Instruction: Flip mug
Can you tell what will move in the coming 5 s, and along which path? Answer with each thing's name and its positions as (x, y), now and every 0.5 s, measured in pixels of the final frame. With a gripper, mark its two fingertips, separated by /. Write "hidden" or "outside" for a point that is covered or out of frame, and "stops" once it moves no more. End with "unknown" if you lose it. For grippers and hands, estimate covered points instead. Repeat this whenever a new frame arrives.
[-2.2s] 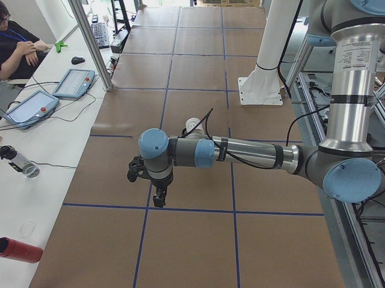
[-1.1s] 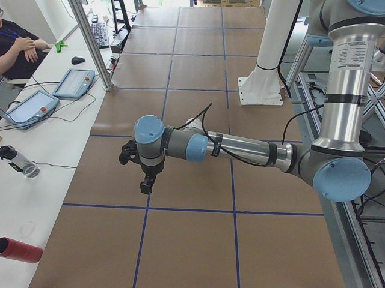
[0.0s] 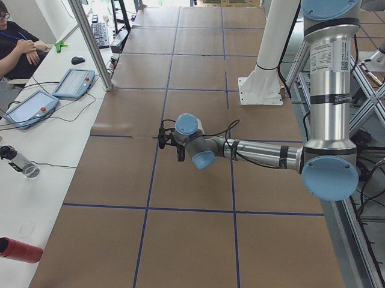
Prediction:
white mug with black handle: (194, 128) (194, 128) (193, 126) (192, 124) (191, 122) (190, 119) (190, 115) hidden hidden hidden (186, 83)
robot's left gripper: (180, 156)/(180, 139) (195, 138)/(191, 122) (194, 134)/(190, 119) (193, 132)/(191, 117) (195, 130)/(192, 116) (194, 117)/(194, 115) (193, 112)/(193, 111) (190, 106)/(189, 105) (182, 92)/(182, 91) (181, 79)/(181, 78) (184, 76)/(184, 75)

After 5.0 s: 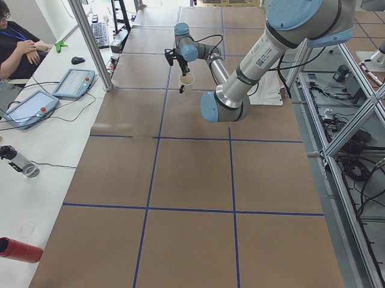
robot's left gripper: (184, 76)/(184, 75) (183, 77)/(183, 77) (186, 78)/(185, 77) (189, 75)/(186, 67) (183, 89)/(184, 77) (166, 131)/(172, 118) (159, 187)/(167, 169) (163, 214)/(168, 191) (165, 214)/(171, 192) stops

